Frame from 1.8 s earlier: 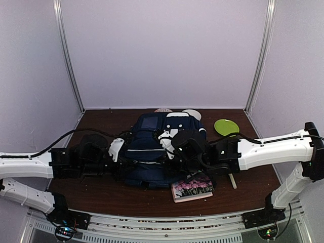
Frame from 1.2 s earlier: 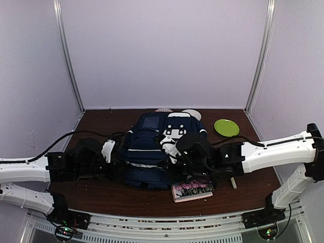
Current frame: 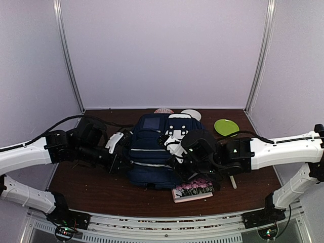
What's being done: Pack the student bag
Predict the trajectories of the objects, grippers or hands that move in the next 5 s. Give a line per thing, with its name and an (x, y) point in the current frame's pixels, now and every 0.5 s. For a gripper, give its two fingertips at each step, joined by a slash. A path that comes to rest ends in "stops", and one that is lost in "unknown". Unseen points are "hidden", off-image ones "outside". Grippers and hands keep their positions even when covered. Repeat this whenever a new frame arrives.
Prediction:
left gripper: (132, 164)/(131, 167) (132, 164)/(131, 168) (133, 165)/(132, 168) (131, 171)/(130, 174) (128, 173)/(127, 175) stops
right gripper: (167, 162)/(168, 166) (169, 162)/(170, 165) (170, 162)/(171, 165) (175, 165)/(176, 168) (180, 167)/(181, 171) (168, 164)/(174, 173) (147, 167)/(153, 176) (136, 170)/(142, 178) (140, 172)/(144, 178) (151, 173)/(154, 177) (163, 173)/(165, 177)

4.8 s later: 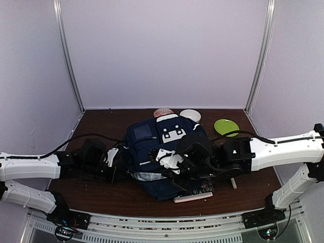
navy blue backpack: (166, 155) (166, 155) (163, 156) (163, 157) (163, 158) (164, 158) (164, 158) (160, 156) (159, 153) stops
left gripper: (129, 173)/(128, 176) (129, 171)/(128, 174) (127, 171)/(125, 175) (134, 174)/(131, 179) (154, 166)/(147, 175) (178, 167)/(166, 176) (181, 173)/(172, 180) (171, 164)/(167, 168) (169, 158)/(166, 161) stops
right gripper: (162, 173)/(164, 176) (164, 174)/(166, 178) (160, 174)/(162, 177) (167, 168)/(169, 172) (193, 149)/(195, 155) (202, 147)/(205, 157) (204, 148)/(206, 157) (196, 154)/(199, 163) (184, 157)/(188, 165) (179, 153)/(183, 159) (178, 152)/(181, 157)

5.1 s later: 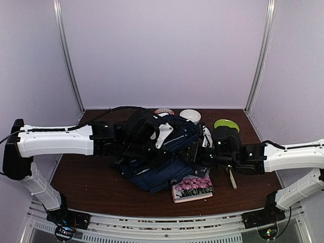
navy blue backpack: (159, 153) (159, 153) (159, 153) (159, 153) (159, 153) (158, 153) (154, 154) (147, 154) (145, 154) stops
left gripper: (168, 156)/(165, 159) (168, 157)/(165, 160) (169, 159)/(166, 162) (169, 159)/(166, 162) (168, 159)/(165, 162) (166, 159)/(163, 162) (157, 161)/(154, 165) (133, 160)/(131, 164) (132, 161)/(130, 164) (136, 165)/(134, 168) (138, 164)/(135, 167)
right gripper: (178, 151)/(181, 156) (184, 152)/(187, 156) (193, 153)/(195, 157) (186, 153)/(190, 159) (183, 154)/(186, 160) (184, 153)/(186, 158) (192, 148)/(193, 152) (187, 146)/(188, 149) (187, 144)/(188, 147) (187, 141)/(188, 146) (166, 146)/(168, 150)

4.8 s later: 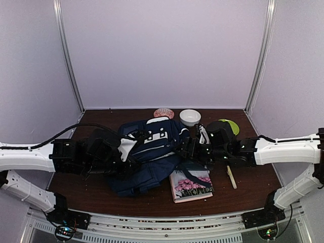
navy blue backpack: (146, 155) (135, 154) (122, 153) (122, 152) (122, 150) (122, 151) stops
left gripper: (139, 165)/(137, 168) (133, 163)/(131, 166) (127, 162)/(125, 165) (131, 158)/(128, 162) (137, 154)/(133, 160) (139, 152)/(135, 159) (142, 150)/(138, 159) (143, 154)/(138, 162) (143, 157)/(137, 165) stops
right gripper: (175, 147)/(177, 153) (155, 140)/(156, 145) (138, 131)/(139, 136) (142, 140)/(144, 144) (147, 149)/(149, 153) (149, 152)/(151, 156) (151, 155)/(153, 159) stops

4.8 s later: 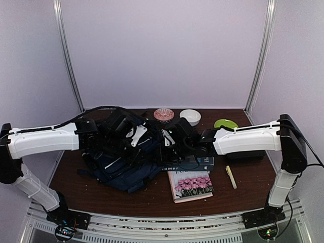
navy blue backpack: (123, 153) (122, 153) (122, 152) (122, 152) (120, 151) (108, 149) (102, 154) stops
left gripper: (144, 156)/(137, 165) (143, 158)/(137, 167) (143, 153)/(139, 160) (137, 151)/(133, 156) (123, 141)/(120, 145) (95, 130)/(92, 134) (95, 135)/(92, 139) (107, 142)/(104, 146) (111, 143)/(108, 147) stops
right gripper: (152, 156)/(153, 160) (152, 156)/(154, 160) (153, 156)/(154, 160) (153, 156)/(154, 160) (151, 156)/(152, 160) (137, 149)/(139, 153) (169, 136)/(170, 141) (204, 143)/(208, 151) (205, 153)/(211, 164) (204, 153)/(210, 164) (206, 149)/(213, 160)

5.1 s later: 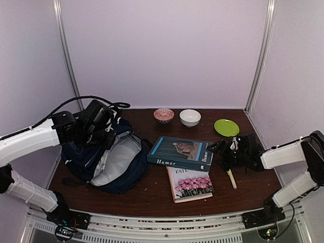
teal Humor book: (182, 153) (182, 154) (182, 154) (179, 154) (161, 148) (145, 145) (131, 146) (117, 146) (107, 145) (103, 144) (101, 142)
left gripper: (111, 143)/(108, 147) (110, 143)/(107, 147) (108, 143)/(105, 147) (107, 142)/(104, 147) (106, 138)/(103, 142) (110, 134)/(107, 138) (116, 131)/(114, 135) (123, 128)/(121, 131) (125, 126)/(123, 130) (124, 125)/(122, 129) (118, 120)/(117, 124)
right gripper: (207, 148)/(214, 159) (207, 146)/(213, 156) (207, 145)/(213, 153) (205, 142)/(210, 149) (188, 137)/(193, 144) (171, 135)/(176, 143) (155, 137)/(159, 145) (138, 139)/(142, 147) (128, 139)/(132, 148) (124, 137)/(127, 147) (129, 130)/(128, 145)

